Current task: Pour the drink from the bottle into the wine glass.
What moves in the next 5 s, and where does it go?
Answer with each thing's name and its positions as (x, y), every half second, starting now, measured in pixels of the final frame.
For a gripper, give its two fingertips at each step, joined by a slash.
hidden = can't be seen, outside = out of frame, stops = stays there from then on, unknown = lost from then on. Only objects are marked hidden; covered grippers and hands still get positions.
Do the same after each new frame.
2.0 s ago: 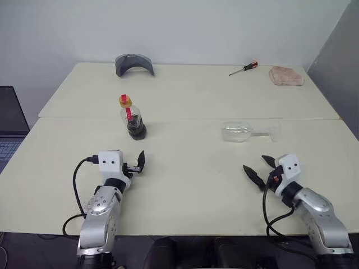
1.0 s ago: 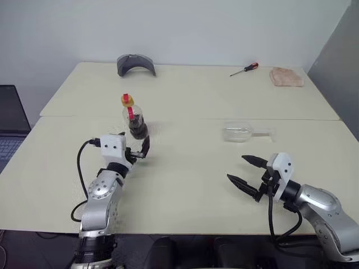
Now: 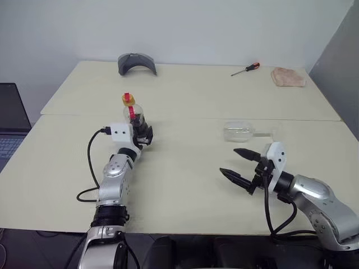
clear plastic drink bottle: (134, 120) (136, 118) (149, 119) (203, 150) (215, 170) (215, 170) (215, 168) (214, 165) (216, 159) (218, 152) (217, 152)
yellow bottle cap with red tape: (126, 100) (129, 98) (142, 100) (205, 128) (222, 152) (222, 152) (221, 150) (220, 148) (221, 141) (222, 133) (221, 133)
left gripper: (127, 124)/(151, 126) (129, 116)/(154, 117) (141, 117)/(158, 118) (208, 145)/(215, 154) (221, 166)/(226, 178) (221, 166)/(227, 177) (220, 164)/(226, 175) (219, 162)/(225, 172) (220, 154)/(226, 164) (220, 146)/(227, 156) (220, 146)/(227, 155)
right gripper: (219, 168)/(233, 150) (215, 166)/(229, 147) (216, 163)/(231, 145) (224, 170)/(240, 147) (216, 154)/(232, 133) (213, 154)/(225, 137) (212, 153)/(219, 140) (211, 151)/(215, 140) (212, 149)/(224, 134) (213, 147)/(232, 128) (213, 139)/(231, 126)

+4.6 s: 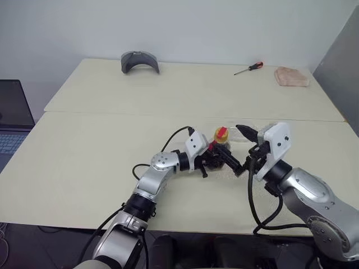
right gripper: (213, 145)/(236, 126) (213, 138)/(229, 126) (213, 134)/(223, 126) (214, 142)/(219, 129) (215, 139)/(226, 119) (213, 132)/(236, 114) (217, 137)/(240, 120) (225, 139)/(247, 122) (232, 141)/(255, 123) (229, 147)/(249, 129) (210, 138)/(227, 121)

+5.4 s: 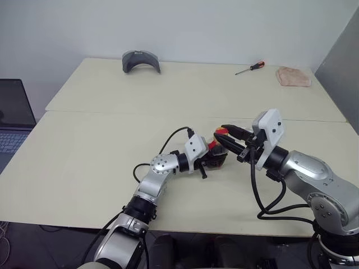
clear plastic drink bottle: (217, 151) (218, 150) (218, 150) (217, 149) (210, 141) (167, 119) (141, 111) (137, 112) stops
yellow bottle cap with red tape: (222, 133) (227, 129) (259, 142) (293, 165) (297, 168) hidden (297, 168) hidden hidden hidden hidden
left gripper: (220, 145)/(228, 154) (220, 144)/(228, 153) (221, 144)/(229, 153) (219, 143)/(228, 151) (208, 136)/(220, 144) (160, 117)/(174, 119) (133, 110)/(148, 111) (128, 112)/(152, 113) (140, 125)/(162, 129) (177, 123)/(195, 137) (198, 129)/(209, 150)
right gripper: (214, 133)/(221, 126) (218, 128)/(226, 122) (251, 143)/(260, 137) (285, 164)/(300, 161) (281, 169)/(309, 166) (212, 156)/(230, 137) (188, 152)/(201, 129) (187, 153)/(200, 130) (211, 162)/(225, 139) (245, 156)/(262, 136) (262, 144)/(274, 125)

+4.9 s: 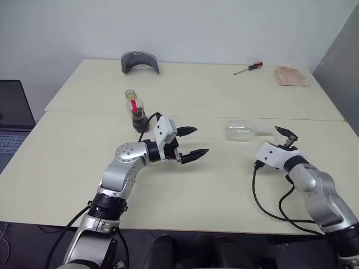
clear wine glass: (249, 132) (249, 130) (249, 128) (242, 125) (224, 124) (207, 124) (205, 122) (205, 122) (206, 123) (209, 122) (210, 122)
left gripper: (197, 129)/(209, 150) (201, 129)/(212, 150) (199, 124)/(213, 144) (189, 120)/(204, 139) (176, 122)/(190, 141) (162, 123)/(176, 143) (157, 125)/(171, 146) (158, 126)/(171, 147) (138, 126)/(159, 138) (128, 120)/(151, 125) (127, 115)/(151, 118)
right gripper: (263, 145)/(275, 126) (261, 138)/(269, 119) (260, 130)/(265, 119) (253, 127)/(256, 121) (229, 130)/(234, 127) (205, 134)/(211, 132) (192, 140)/(207, 131) (197, 146)/(213, 132) (208, 170)/(221, 150) (206, 175)/(218, 151) (204, 168)/(216, 144)

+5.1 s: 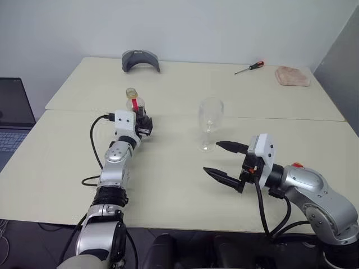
clear plastic drink bottle: (137, 112) (138, 109) (161, 91) (182, 86) (189, 85) (189, 82) (188, 80) (189, 79) (190, 78) stops
left gripper: (127, 114)/(151, 117) (130, 109)/(145, 110) (154, 92)/(169, 98) (174, 82)/(185, 94) (188, 77)/(191, 91) (190, 75)/(189, 89) (191, 72)/(187, 86) (191, 72)/(187, 86) (191, 71)/(187, 85) stops
right gripper: (203, 167)/(215, 143) (203, 166)/(216, 142) (210, 159)/(227, 136) (209, 137)/(231, 117) (205, 128)/(228, 110) (206, 125)/(230, 109) (208, 123)/(231, 108) (207, 123)/(230, 108) stops

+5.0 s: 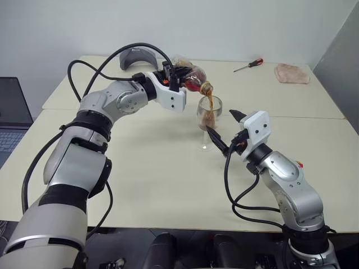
clear plastic drink bottle: (191, 76) (191, 74) (191, 73) (191, 72) (191, 71) (190, 70) (178, 67) (141, 110) (137, 110) stops
left gripper: (192, 69)/(188, 83) (192, 67)/(188, 81) (191, 66)/(187, 80) (192, 65)/(187, 79) (191, 63)/(188, 78) (189, 62)/(190, 77) (171, 67)/(183, 77) (134, 110)/(148, 112) (129, 111)/(146, 113) (127, 113)/(147, 115) (125, 115)/(149, 117)
right gripper: (206, 126)/(229, 110) (206, 126)/(229, 110) (206, 126)/(229, 110) (206, 126)/(229, 110) (206, 128)/(228, 112) (205, 130)/(227, 114) (200, 156)/(217, 128) (192, 157)/(207, 129) (190, 158)/(204, 130) (189, 159)/(203, 131) (188, 160)/(201, 131)

